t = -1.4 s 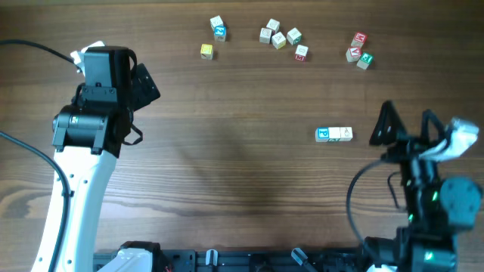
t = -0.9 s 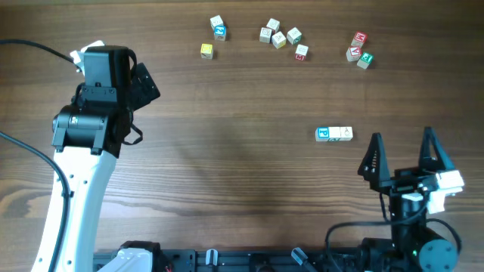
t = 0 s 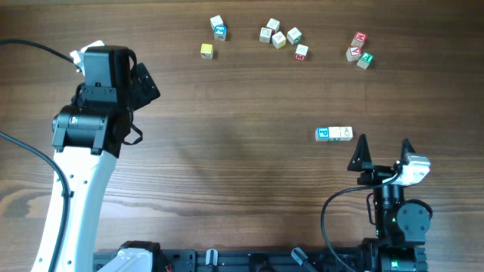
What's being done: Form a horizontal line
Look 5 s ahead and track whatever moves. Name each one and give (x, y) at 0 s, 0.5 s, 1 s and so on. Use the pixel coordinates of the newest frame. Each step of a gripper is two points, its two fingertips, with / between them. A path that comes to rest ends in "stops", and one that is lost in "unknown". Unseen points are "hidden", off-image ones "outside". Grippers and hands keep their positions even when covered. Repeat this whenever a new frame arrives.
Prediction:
robot's left gripper: (98, 98)/(140, 79) (98, 98)/(140, 79) (100, 98)/(142, 79) (104, 97)/(146, 78) (114, 148)/(143, 132) (113, 150)/(142, 135) (125, 149)/(159, 139) (129, 147)/(167, 141) (125, 146)/(165, 142) (121, 147)/(160, 142) (121, 147)/(160, 142)
robot's right gripper: (363, 136)/(402, 140) (362, 136)/(402, 140) (362, 136)/(402, 140) (362, 136)/(402, 140) (362, 136)/(402, 140) (362, 136)/(402, 140) (362, 136)/(402, 140) (362, 136)/(402, 140) (362, 136)/(402, 140) (362, 136)/(402, 140) (353, 137)/(392, 138)

